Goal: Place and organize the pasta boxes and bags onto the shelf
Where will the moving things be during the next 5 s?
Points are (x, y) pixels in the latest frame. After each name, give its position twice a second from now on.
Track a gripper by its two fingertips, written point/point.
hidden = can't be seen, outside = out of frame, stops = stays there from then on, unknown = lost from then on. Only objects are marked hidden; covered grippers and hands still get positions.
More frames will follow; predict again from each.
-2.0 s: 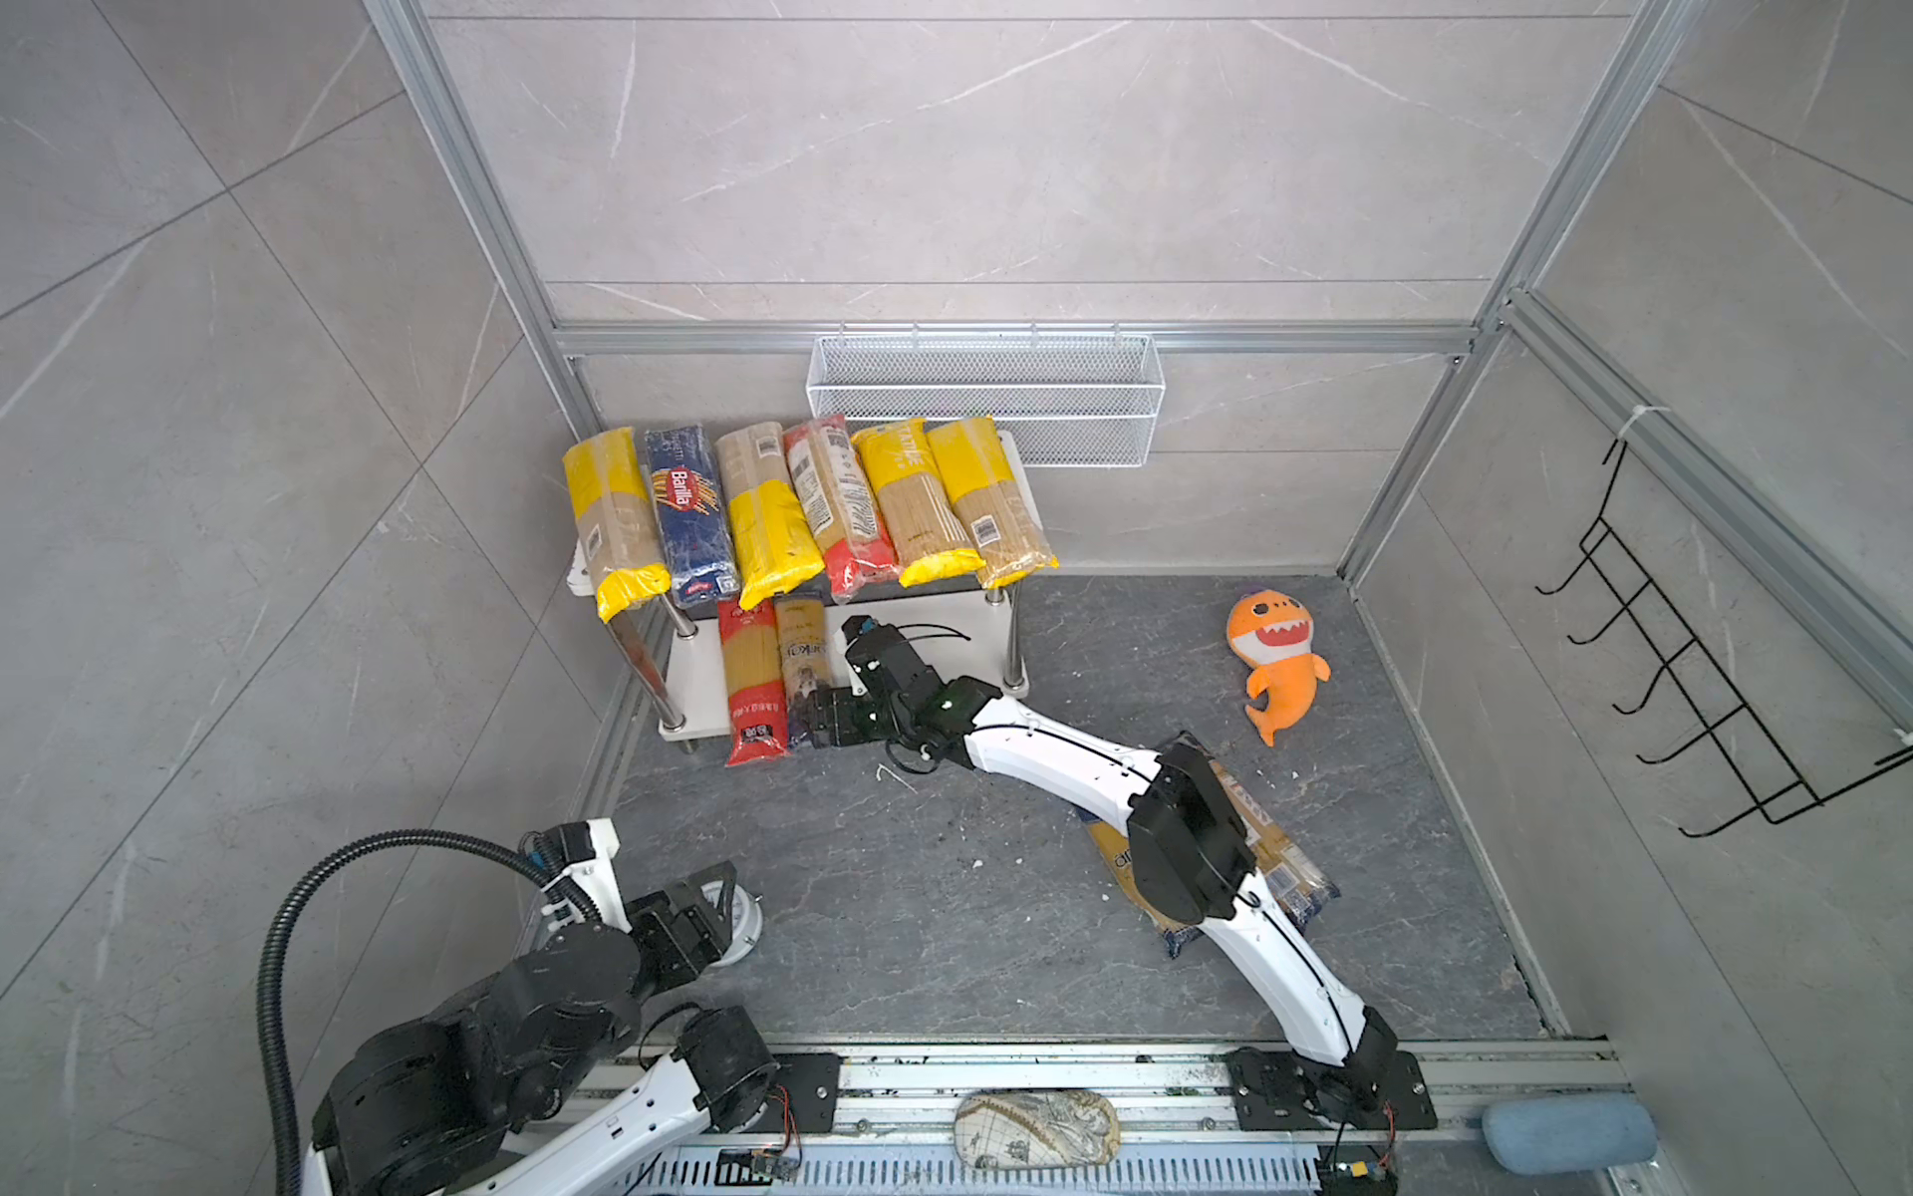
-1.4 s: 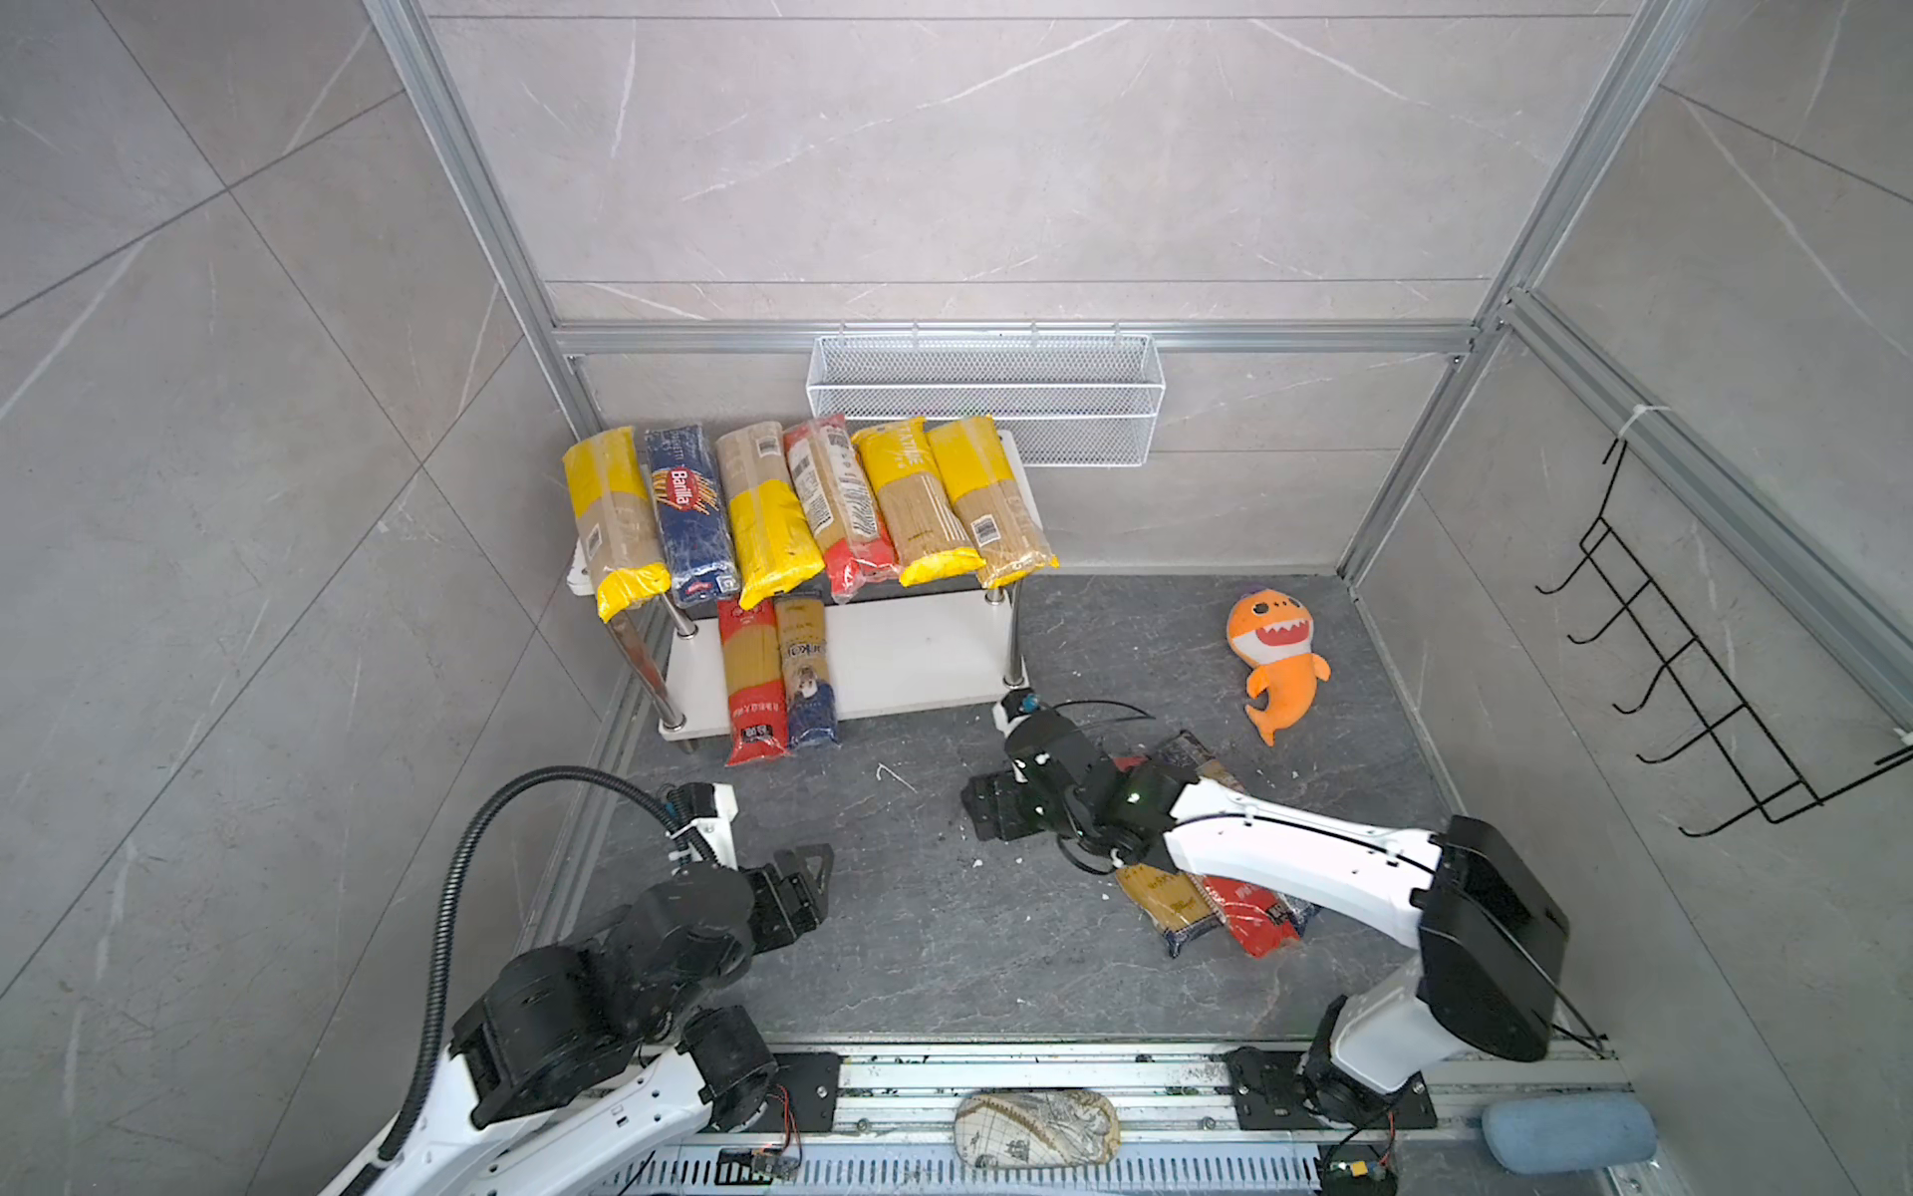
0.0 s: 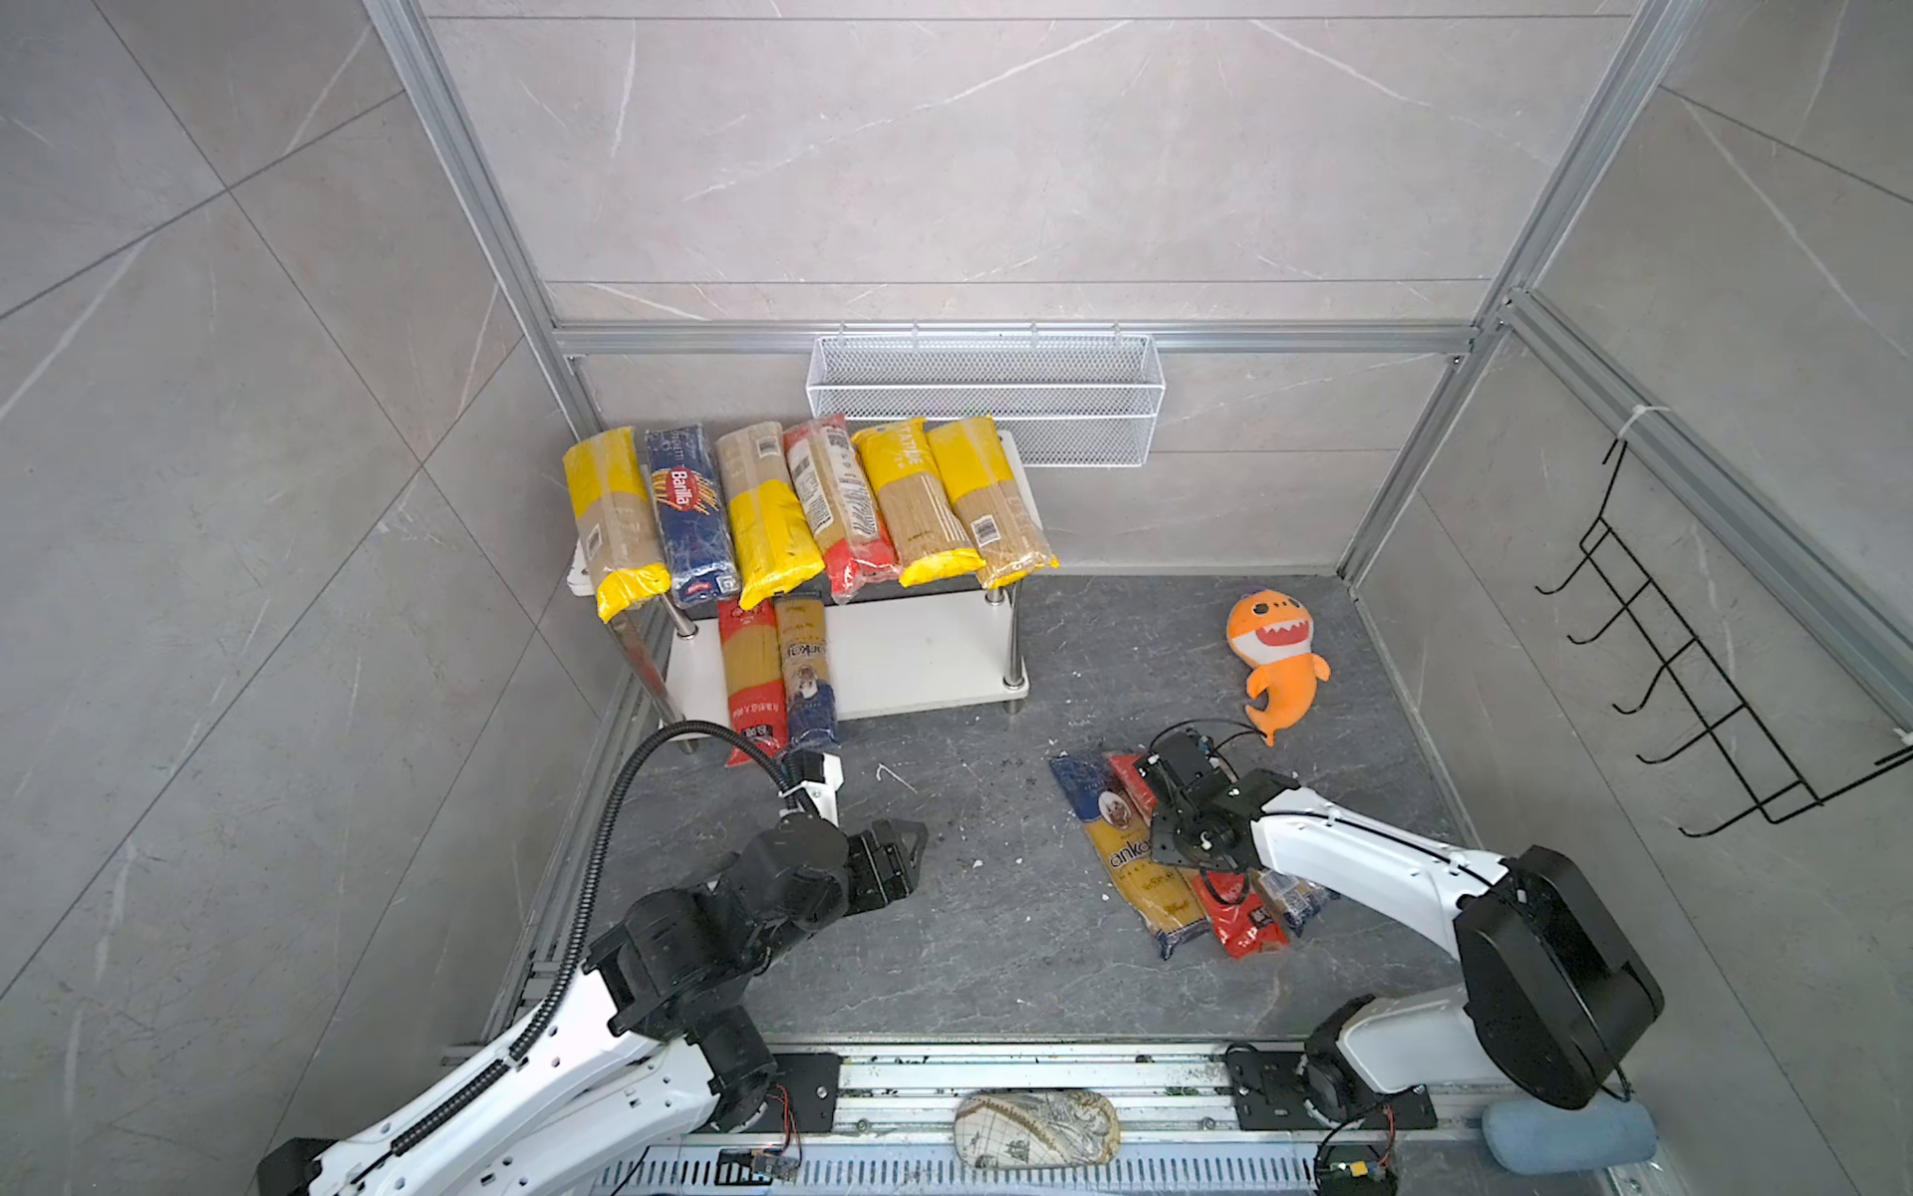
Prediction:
red spaghetti bag: (1199, 855) (1116, 850) (1049, 846) (1049, 846) (1046, 843) (1043, 849) (988, 828) (916, 749) (865, 662) (847, 643) (853, 647)
blue and yellow spaghetti bag: (1130, 852) (1047, 844) (980, 837) stops
robot's left gripper: (866, 847)/(924, 832) (825, 861)/(880, 845) (799, 876)/(855, 860) (801, 875)/(858, 858) (801, 875)/(857, 858) (788, 875)/(845, 858) (761, 876)/(822, 857) (754, 874)/(820, 855) (727, 869)/(796, 848) (712, 872)/(783, 850) (702, 879)/(771, 856)
robot's right gripper: (1165, 842)/(1199, 846) (1060, 837)/(1078, 838) (1017, 851)/(1077, 845) (1036, 883)/(1098, 876) (1034, 893)/(1070, 890) (1054, 905)/(1071, 903) (1005, 885)/(1021, 882) (903, 780)/(918, 778) (853, 692)/(866, 692) (841, 680)/(869, 681) (849, 692)/(890, 693)

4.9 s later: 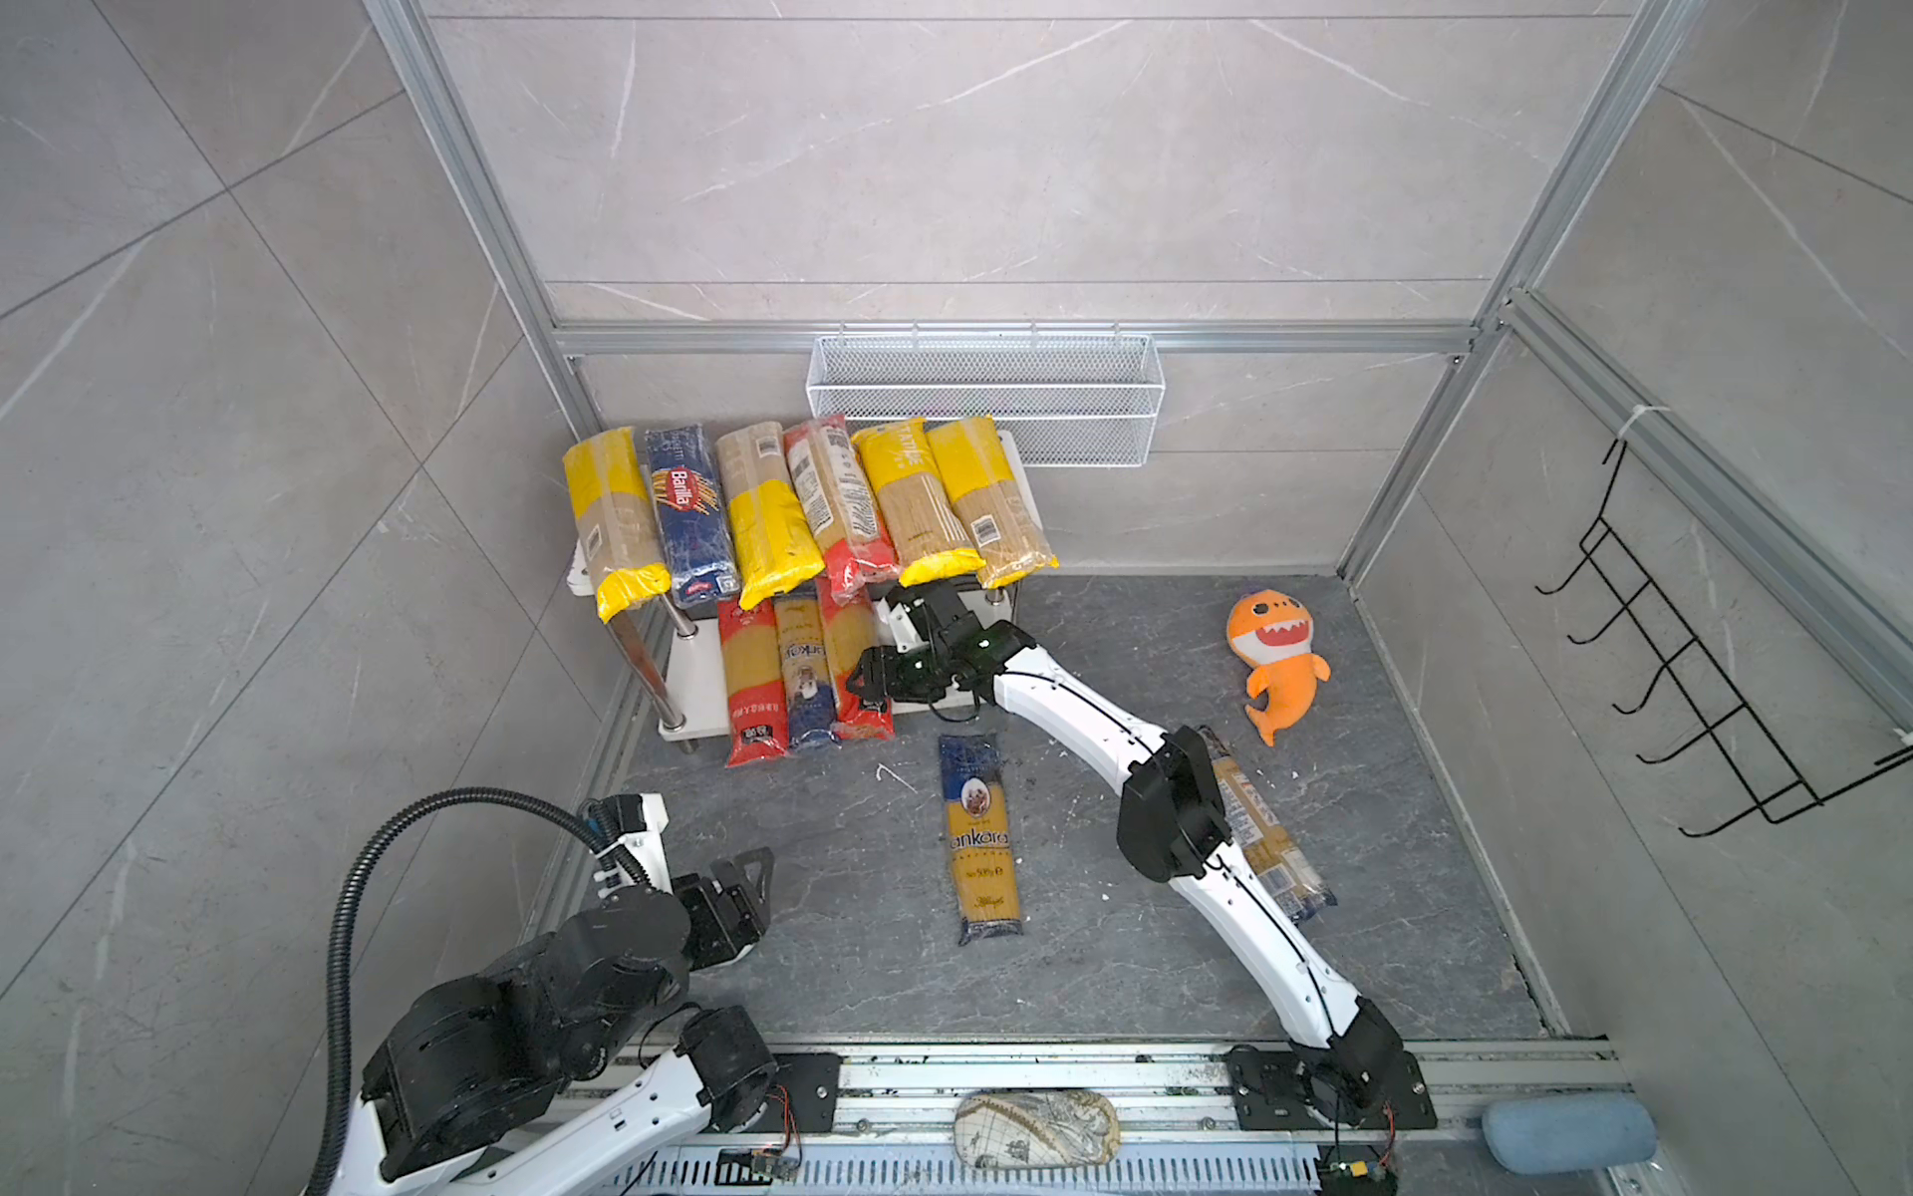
clear spaghetti bag with dark ends: (1249, 828) (1249, 828) (1249, 828) (1249, 828) (1236, 826) (1212, 819) (1200, 812) (1188, 806) (1166, 819) (1124, 837) (1055, 852)
robot's left gripper: (703, 878)/(772, 855) (720, 880)/(787, 858) (803, 867)/(866, 851) (840, 853)/(900, 840) (838, 853)/(898, 842) (809, 864)/(865, 855) (798, 872)/(854, 864) (788, 881)/(845, 872) (776, 881)/(833, 872) (783, 870)/(844, 860) (819, 857)/(882, 846)
robot's right gripper: (846, 685)/(882, 686) (885, 742)/(936, 738) (1067, 795)/(1132, 795) (1214, 790)/(1284, 818) (1217, 802)/(1288, 842) (1136, 816)/(1206, 846) (1157, 826)/(1233, 851) (1152, 850)/(1201, 867) (1146, 858)/(1166, 866) (1107, 880)/(1126, 886) (1047, 896)/(1065, 898)

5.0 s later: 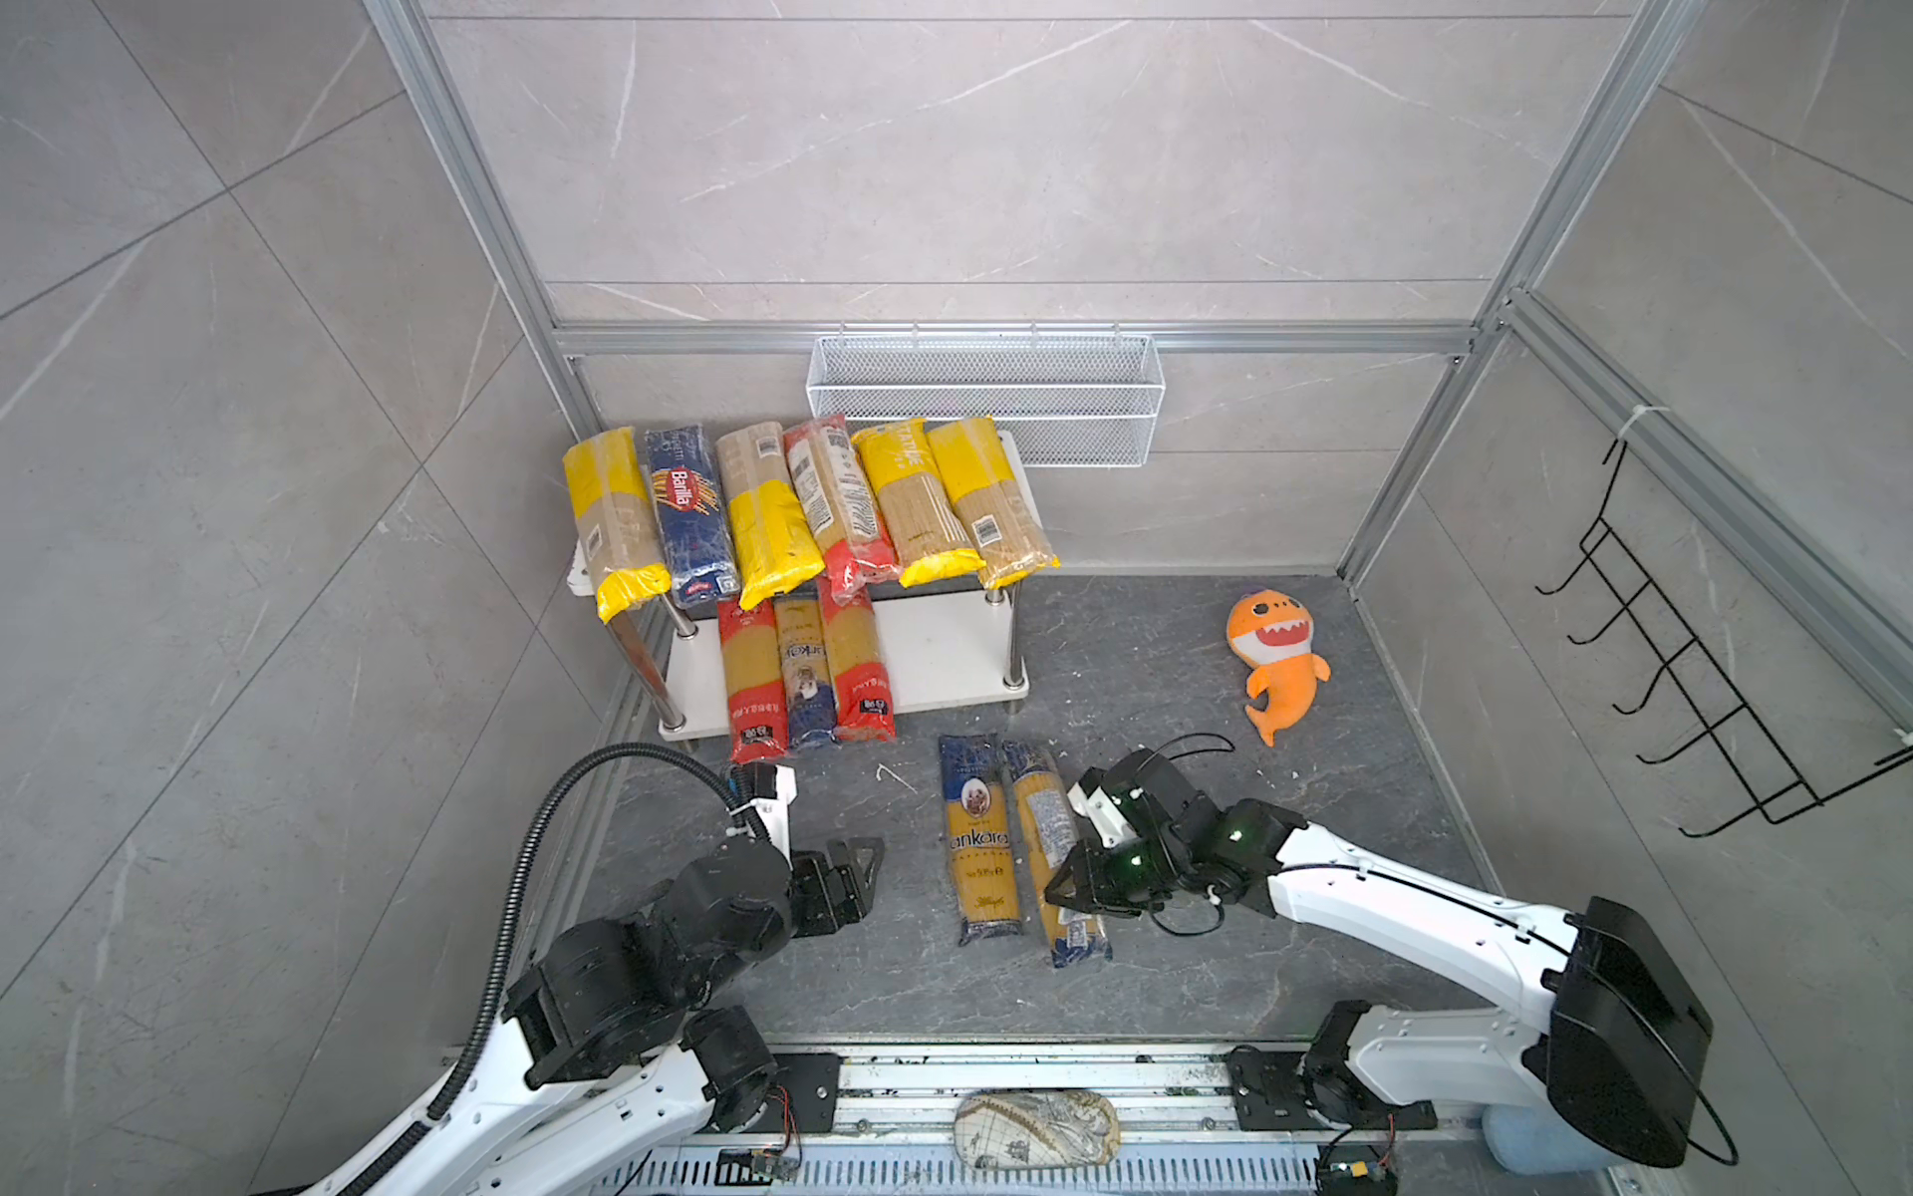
clear spaghetti bag with dark ends: (1055, 852) (995, 810) (936, 758) (912, 702) (903, 669) (903, 646) stops
robot's left gripper: (819, 857)/(882, 846) (816, 858)/(879, 846) (787, 872)/(850, 856) (759, 884)/(823, 866) (758, 883)/(823, 865) (763, 881)/(829, 863) (764, 882)/(830, 864) (766, 880)/(832, 862) (773, 880)/(837, 862) (769, 878)/(834, 858) (823, 881)/(888, 862)
robot's right gripper: (1047, 896)/(1065, 898) (992, 856)/(1010, 857) (926, 798)/(944, 797) (912, 746)/(928, 745) (900, 709)/(917, 708) (902, 685)/(918, 684) (890, 674)/(925, 672) (893, 679)/(929, 677) (898, 690)/(945, 687) (926, 728)/(982, 722) (1021, 803)/(1083, 786)

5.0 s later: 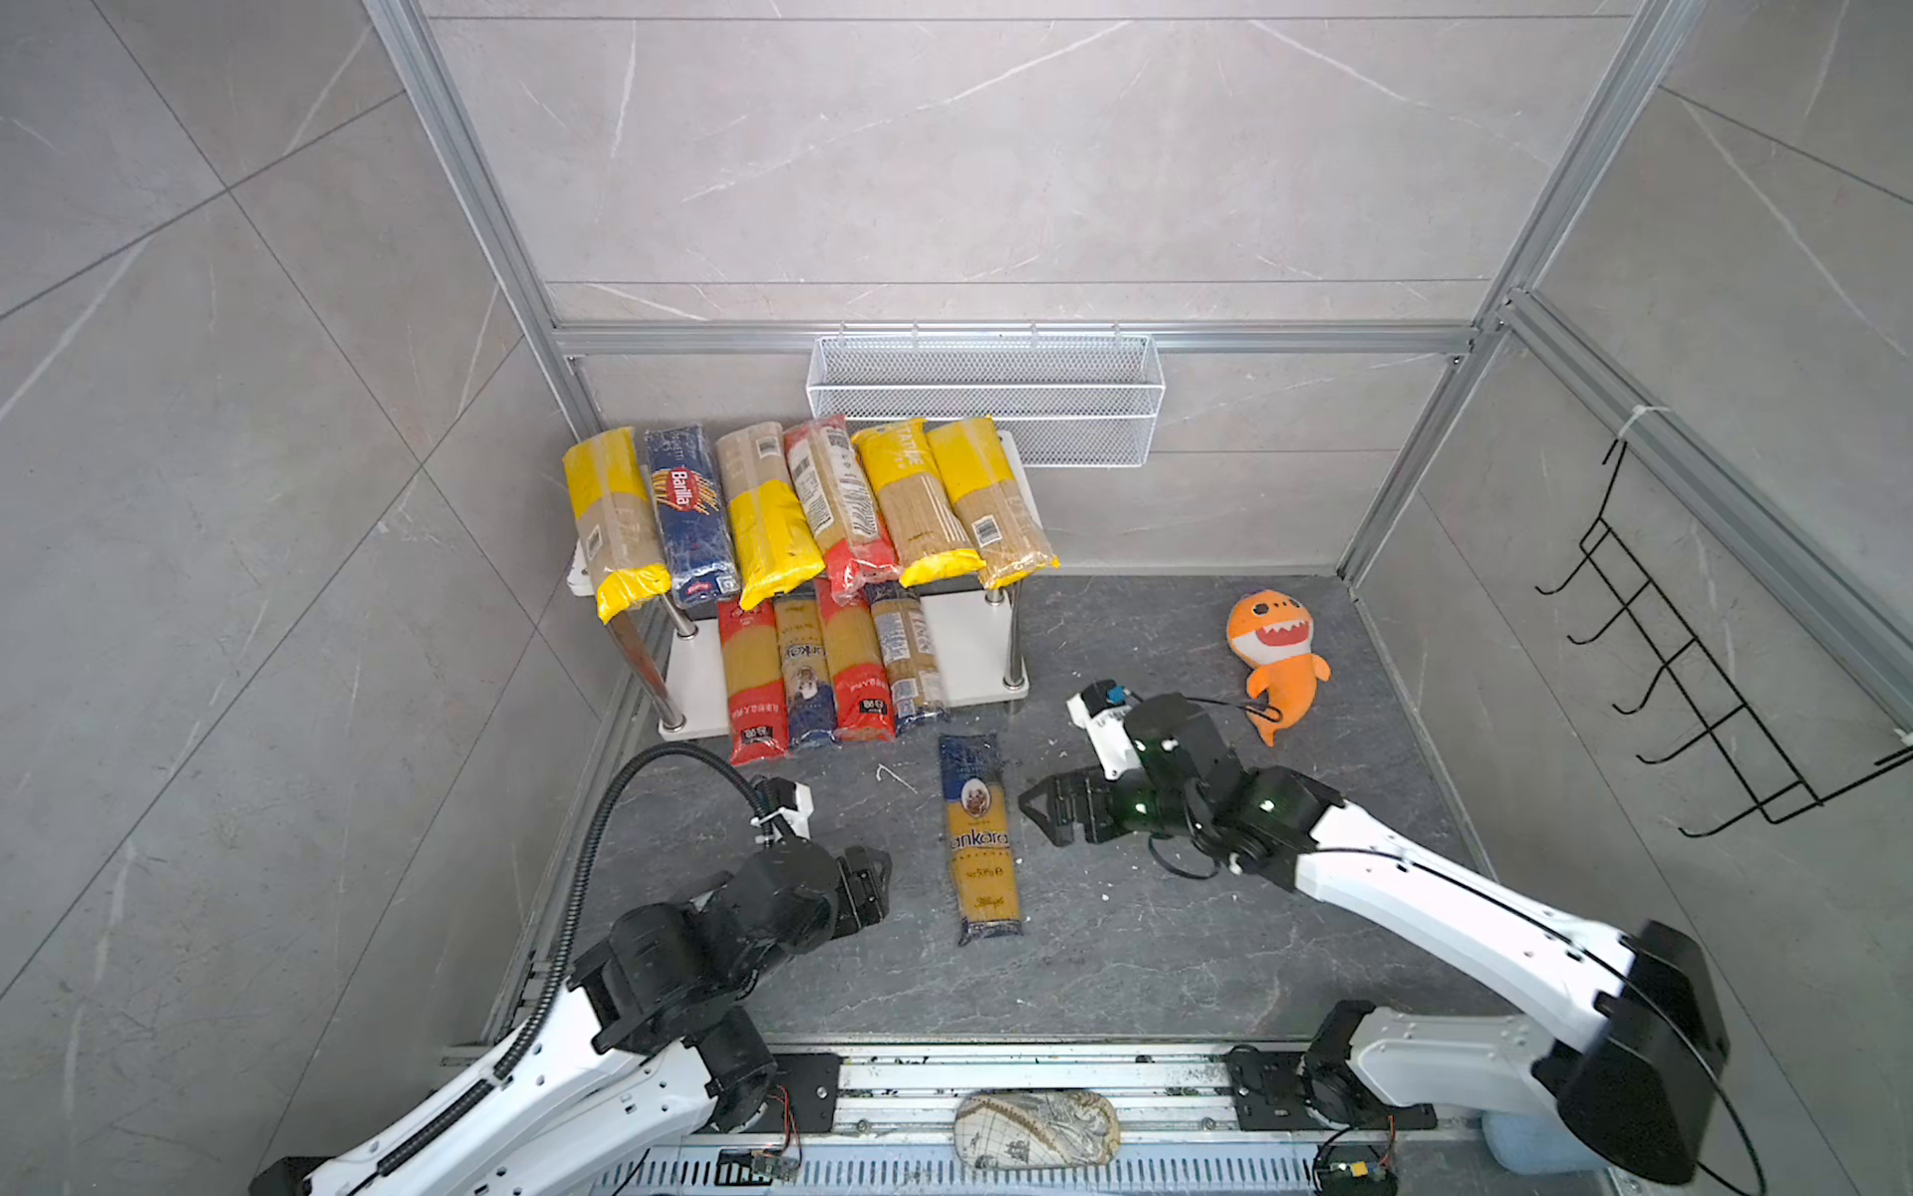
blue and yellow spaghetti bag: (980, 837) (980, 837) (984, 833) (989, 827) (994, 821) (976, 846) (964, 820) (935, 778) (927, 732) (922, 679) (920, 633)
robot's left gripper: (823, 881)/(888, 862) (888, 897)/(954, 876) (943, 882)/(1014, 870) (955, 896)/(1027, 889) (995, 880)/(1013, 877) (960, 904)/(984, 902) (949, 882)/(972, 880) (932, 836)/(952, 829) (936, 790)/(954, 781) (928, 739)/(942, 727) (935, 680)/(946, 667)
robot's right gripper: (1021, 803)/(1083, 786) (1124, 861)/(1194, 851) (1164, 875)/(1234, 871) (1173, 876)/(1243, 877) (1158, 880)/(1224, 882) (1141, 873)/(1207, 875) (1137, 871)/(1202, 872) (1136, 870)/(1199, 871) (1132, 855)/(1196, 854) (1118, 843)/(1185, 842) (1116, 817)/(1188, 814)

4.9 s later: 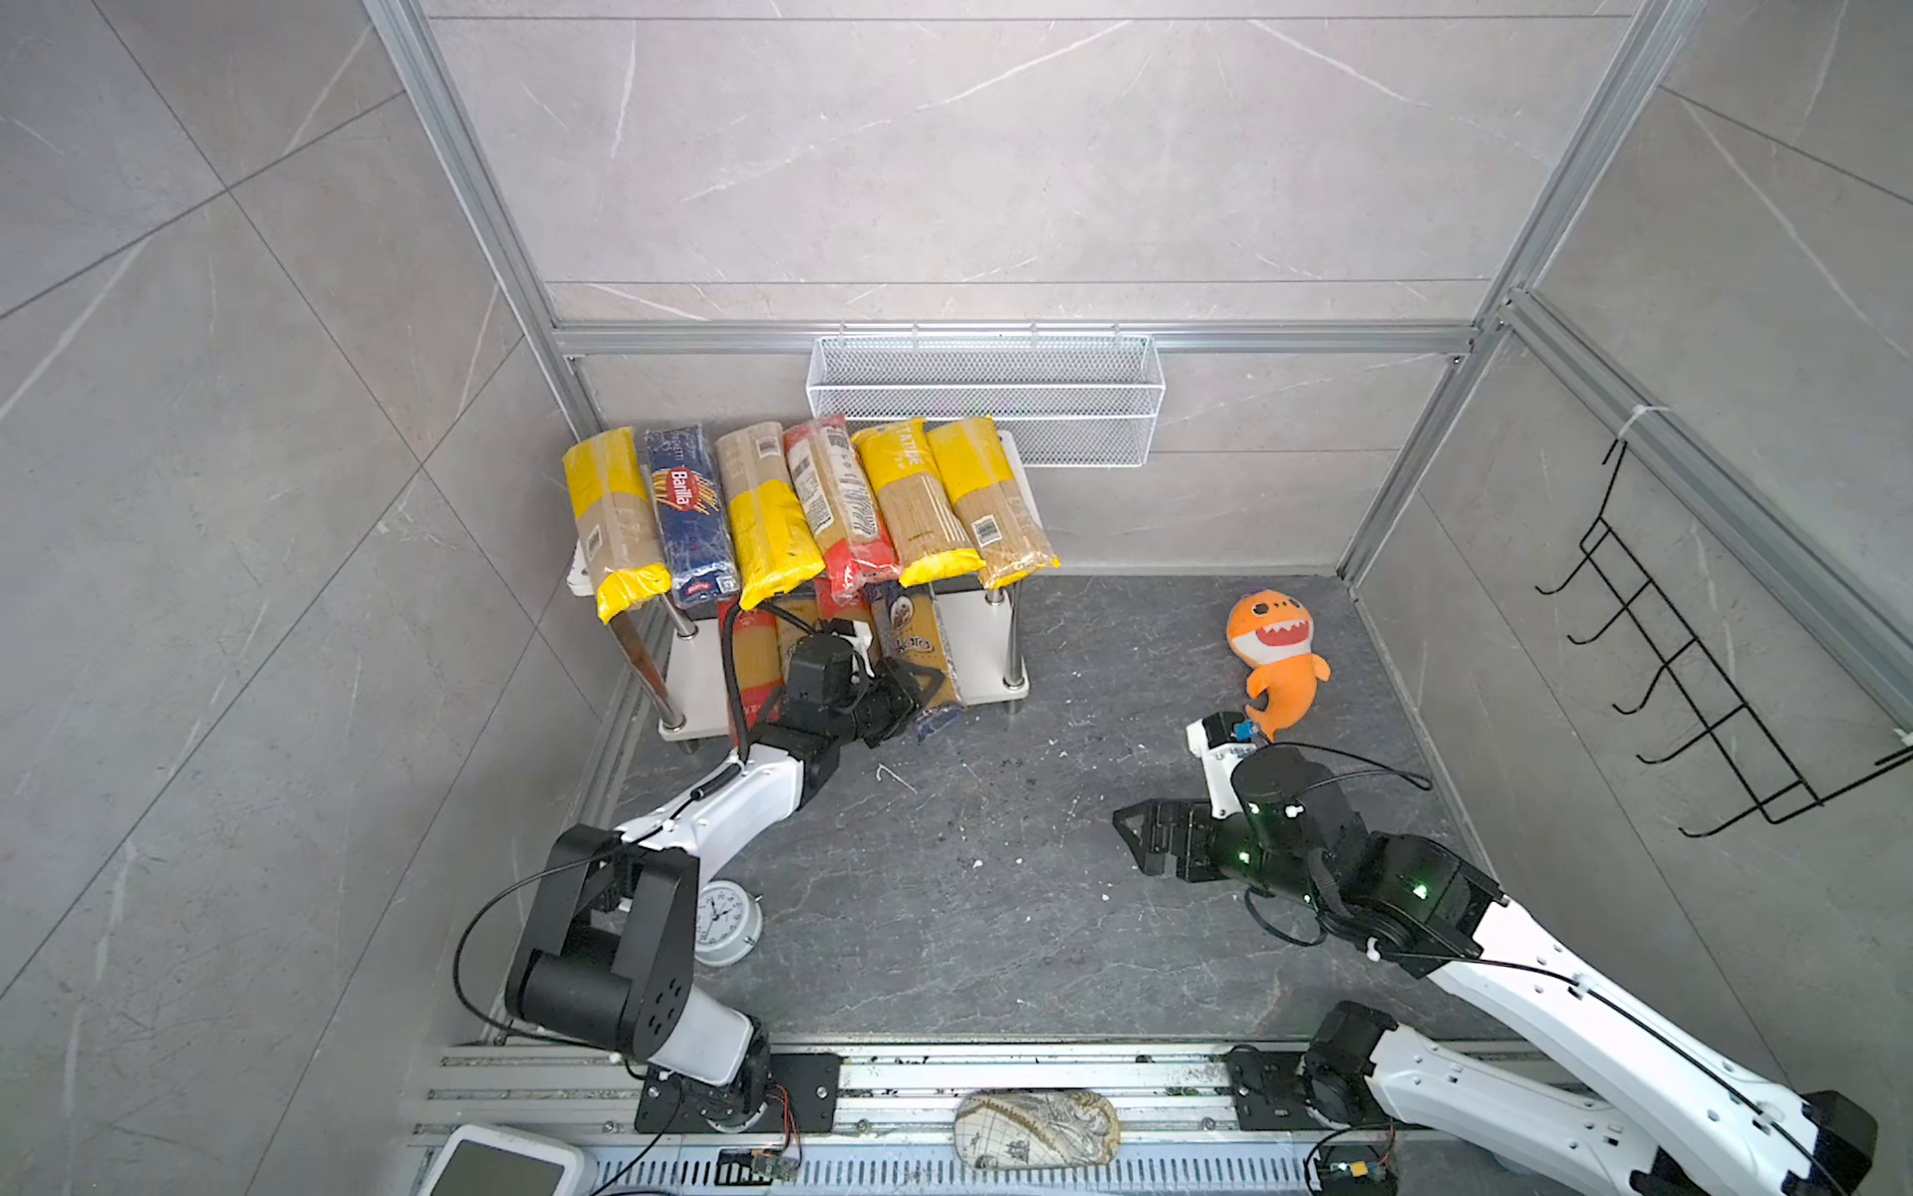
blue and yellow spaghetti bag: (918, 634) (936, 631) (962, 631) stops
robot's left gripper: (931, 688)/(943, 675) (948, 668)/(959, 655) (957, 663)/(971, 640) (955, 646)/(970, 621) (959, 713)/(983, 692) (877, 804)/(922, 792) (787, 826)/(839, 819) (732, 791)/(816, 781) (689, 781)/(769, 760) (703, 774)/(779, 759) (711, 761)/(785, 751)
robot's right gripper: (1116, 818)/(1186, 815) (1125, 812)/(1199, 809) (1140, 811)/(1216, 810) (1145, 813)/(1221, 812) (1147, 818)/(1223, 817) (1186, 808)/(1271, 811) (1246, 797)/(1341, 807) (1247, 756)/(1338, 772) (1276, 736)/(1357, 766) (1286, 737)/(1363, 773) (1275, 749)/(1347, 784)

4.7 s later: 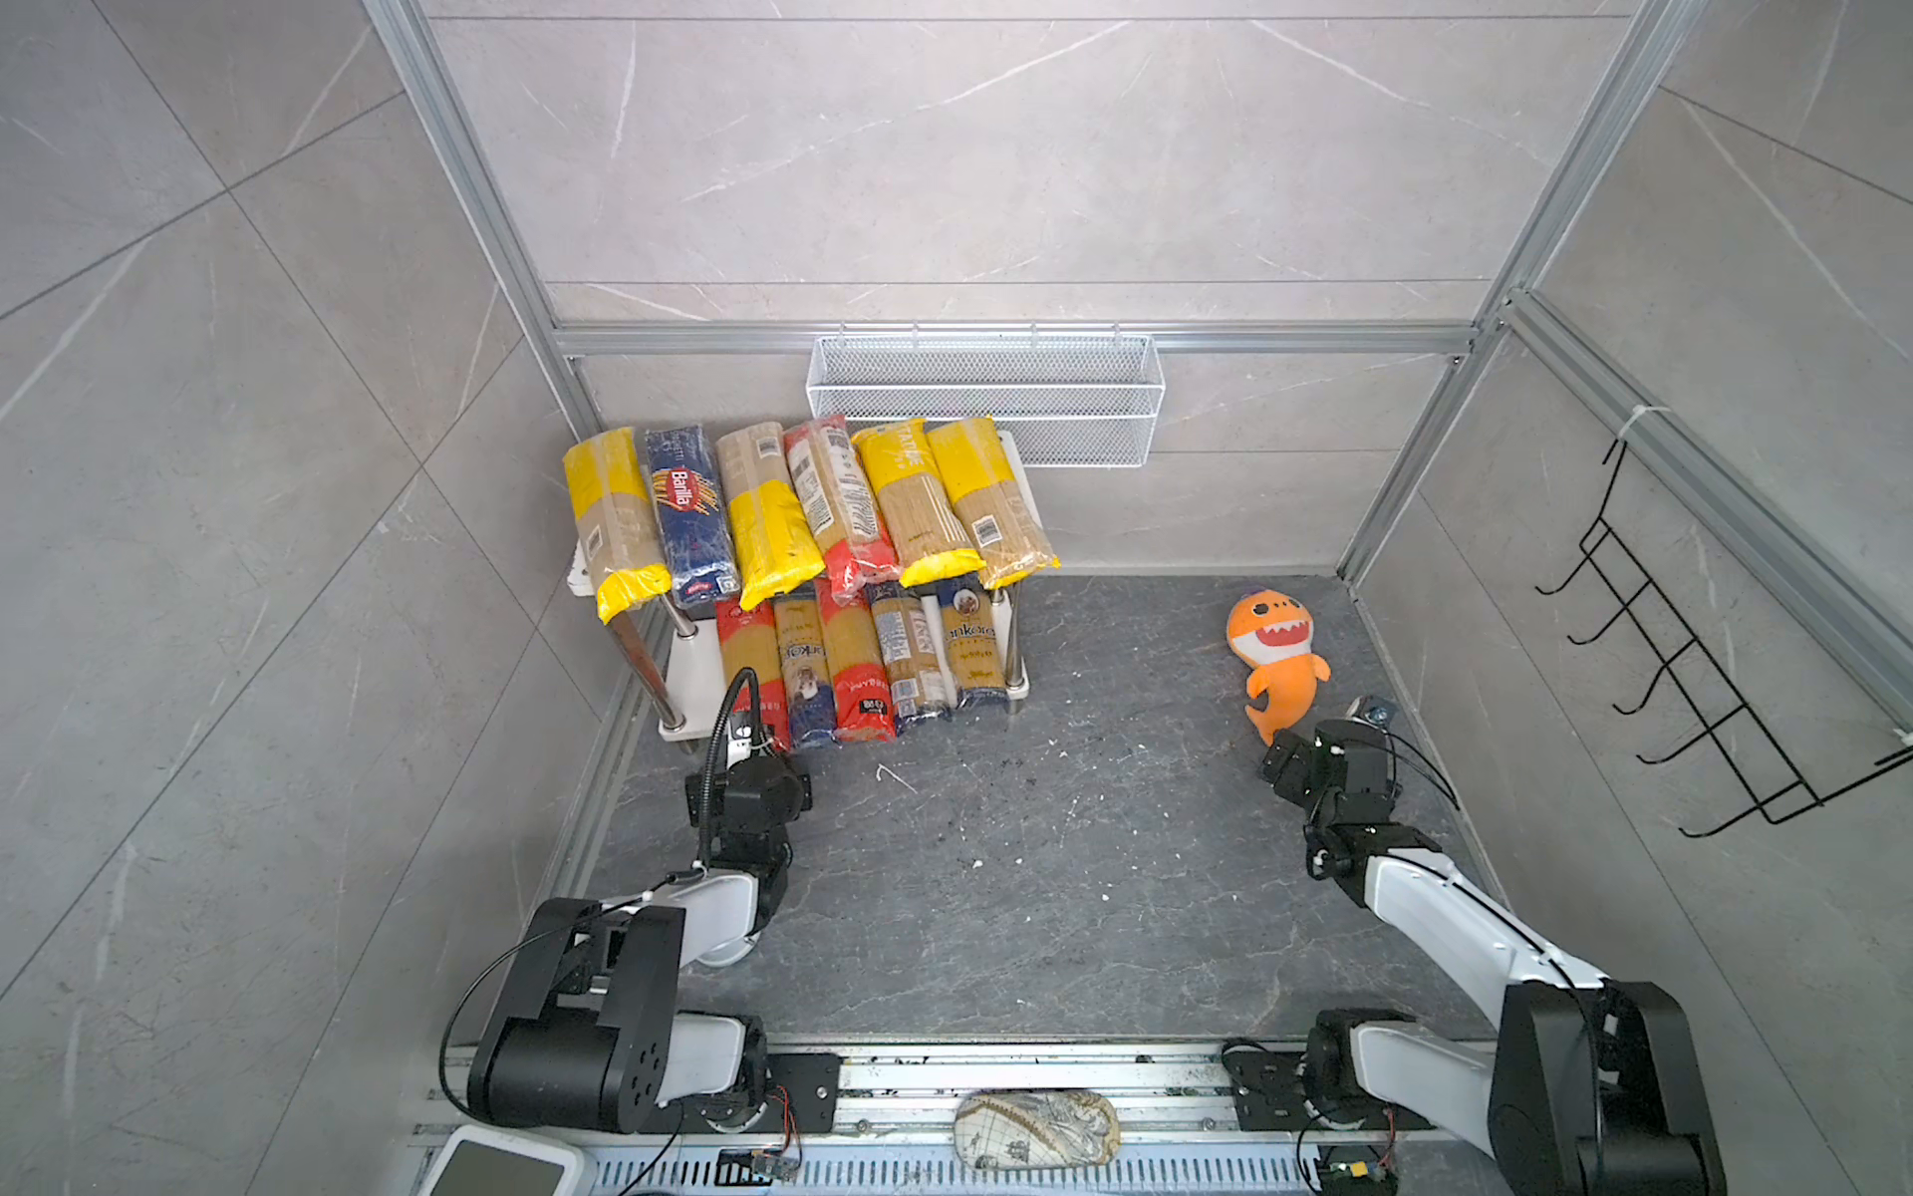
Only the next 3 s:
robot's right gripper: (1284, 742)/(1359, 778) (1272, 742)/(1344, 776) (1258, 727)/(1331, 751) (1217, 734)/(1289, 741) (1214, 733)/(1286, 738) (1199, 737)/(1266, 732) (1191, 739)/(1255, 731)

